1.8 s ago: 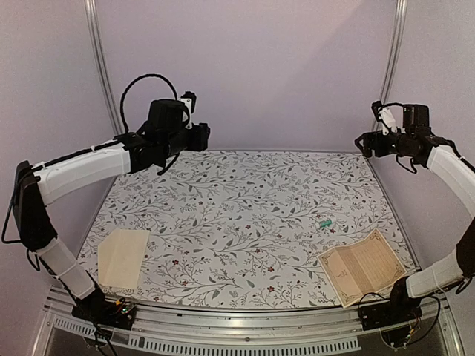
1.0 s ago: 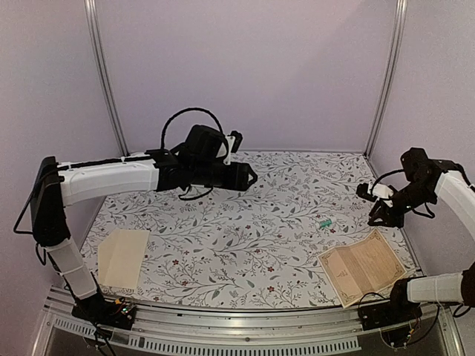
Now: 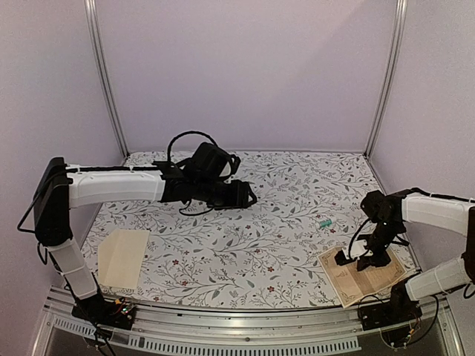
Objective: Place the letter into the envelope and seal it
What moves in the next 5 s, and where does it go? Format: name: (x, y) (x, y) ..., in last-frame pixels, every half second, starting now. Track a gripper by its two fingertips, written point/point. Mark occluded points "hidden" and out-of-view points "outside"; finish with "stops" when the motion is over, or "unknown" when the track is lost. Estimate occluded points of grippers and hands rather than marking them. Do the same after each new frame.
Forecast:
decorated letter sheet: (362, 269) (330, 264) (315, 259) (315, 259) (315, 259) (315, 259) (315, 261) (301, 218) (290, 210) (287, 206) (282, 203)
robot's left gripper: (239, 203)/(256, 201) (219, 211)/(237, 208) (210, 205)/(229, 201) (214, 206)/(233, 203) (237, 199)/(256, 199) (239, 199)/(258, 199) (237, 203)/(256, 203) (249, 205)/(266, 208) (251, 200)/(266, 204) (251, 202)/(260, 206) (255, 209)/(258, 210)
robot's right gripper: (359, 269)/(359, 269) (338, 272)/(338, 272) (267, 226)/(267, 226) (300, 198)/(301, 192) (337, 216)/(343, 208) (338, 237)/(344, 229) (336, 239)/(336, 239) (319, 192)/(319, 192) (304, 188)/(304, 188) (302, 181)/(302, 181) (302, 180)/(302, 180)

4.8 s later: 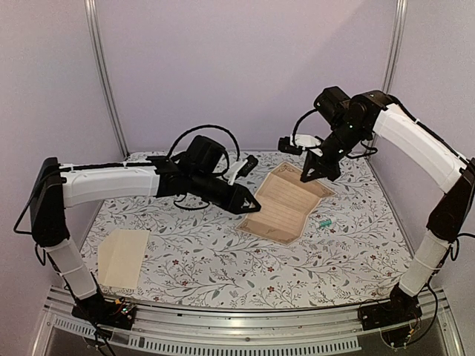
decorated letter sheet: (286, 203) (277, 203) (269, 202) (274, 200) (283, 198) (289, 201) (285, 187) (279, 177) (277, 197) (285, 226) (287, 227)
robot's left gripper: (255, 207)/(259, 209) (257, 209)/(257, 209) (251, 194)/(251, 194) (247, 189)/(247, 190) (262, 195)/(262, 196) (268, 198)/(268, 198) (245, 177)/(257, 190) (222, 165)/(240, 167) (197, 183)/(214, 181) (187, 189)/(202, 184) (192, 194)/(207, 190)
robot's right gripper: (302, 180)/(302, 180) (302, 180)/(302, 180) (300, 219)/(297, 209) (308, 180)/(306, 169) (297, 190)/(294, 179) (297, 208)/(293, 201) (296, 206)/(296, 206) (282, 176)/(282, 175) (285, 215)/(285, 215) (288, 233)/(289, 231) (292, 232)/(294, 230)

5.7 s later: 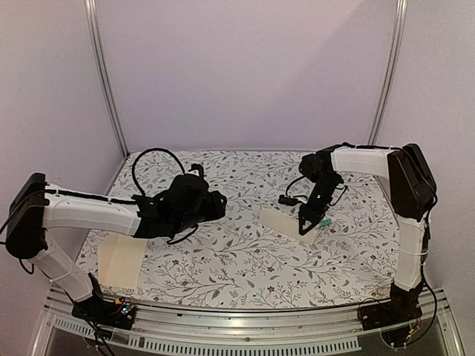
decorated letter sheet: (289, 225) (281, 224) (274, 223) (279, 223) (279, 222) (279, 222) (278, 219) (276, 205) (274, 181) (272, 154) (269, 150)
robot's left gripper: (211, 203)/(226, 200) (222, 209)/(237, 204) (235, 214)/(248, 205) (245, 218)/(256, 208) (253, 211)/(261, 204) (253, 216)/(260, 208) (257, 209)/(259, 207) (263, 200)/(264, 200) (265, 148)/(266, 148) (264, 121)/(264, 121) (260, 119)/(260, 120)
robot's right gripper: (303, 233)/(304, 232) (294, 231)/(294, 231) (285, 232)/(285, 232) (292, 232)/(292, 232) (290, 233)/(290, 233) (288, 232)/(289, 233) (288, 233)/(289, 233) (293, 206)/(297, 207) (315, 143)/(317, 132) (297, 130)/(294, 123) (276, 143)/(273, 139)

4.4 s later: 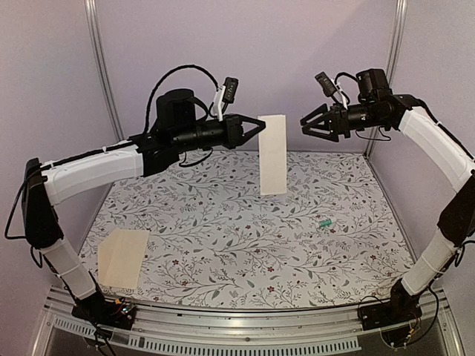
decorated letter sheet: (272, 155) (270, 151) (267, 148) (271, 147) (280, 147) (280, 149) (279, 150) (279, 149) (279, 149) (281, 150) (296, 156)
robot's left gripper: (264, 126)/(265, 126) (264, 118)/(264, 118) (251, 113)/(255, 115) (231, 128)/(246, 132) (212, 118)/(232, 118) (263, 154)/(268, 160) (276, 154)/(276, 155) (276, 147)/(276, 147) (277, 149)/(277, 150) (277, 149)/(277, 150) (219, 158)/(232, 158)
robot's right gripper: (303, 130)/(302, 123) (280, 143)/(276, 136) (273, 139)/(273, 139) (281, 137)/(281, 137) (287, 139)/(287, 139) (287, 142)/(287, 142) (286, 144)/(286, 144) (284, 147)/(284, 145) (283, 143)/(283, 142) (282, 146)/(282, 146) (299, 153)/(299, 153)

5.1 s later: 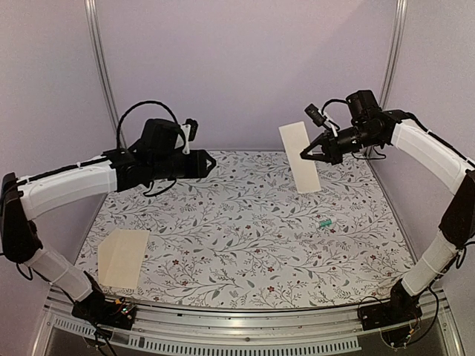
decorated letter sheet: (300, 157) (302, 162) (303, 166) (304, 169) (306, 171) (308, 173) (309, 175) (309, 175) (309, 175) (298, 185) (287, 195)
cream envelope: (122, 258) (122, 258) (124, 255) (148, 243) (184, 227) (192, 224) (192, 224) (192, 224) (194, 225) (218, 230) (243, 235)
robot's left gripper: (202, 164)/(215, 164) (149, 225)/(150, 225) (143, 234)/(143, 234) (166, 225)/(166, 225) (238, 203)/(240, 203) (197, 174)/(206, 175) (175, 203)/(183, 203) (178, 210)/(183, 210) (182, 208)/(183, 208) (199, 196)/(199, 196) (237, 204)/(237, 204)
robot's right gripper: (302, 156)/(302, 156) (304, 160)/(304, 160) (305, 162)/(305, 161) (306, 167)/(306, 167) (308, 169)/(308, 169) (310, 171)/(310, 171) (311, 173)/(311, 173) (311, 174)/(311, 174) (311, 174)/(311, 174) (310, 174)/(310, 174) (290, 182)/(290, 182)

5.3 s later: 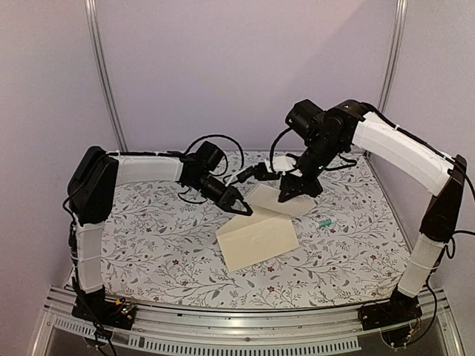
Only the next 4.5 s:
decorated letter sheet: (281, 201) (274, 212) (271, 218) stops
cream envelope: (257, 238) (264, 243) (268, 245) (269, 246) (268, 246) (268, 245) stops
robot's left gripper: (251, 214)/(251, 214) (260, 218)/(260, 218) (264, 221)/(264, 221) stops
robot's right gripper: (281, 200)/(281, 200) (274, 212)/(274, 212) (272, 217)/(271, 217) (271, 218)/(271, 218) (270, 220)/(270, 220) (268, 219)/(268, 219) (267, 221)/(267, 221) (270, 216)/(267, 211) (270, 214)/(270, 213) (271, 215)/(271, 215)

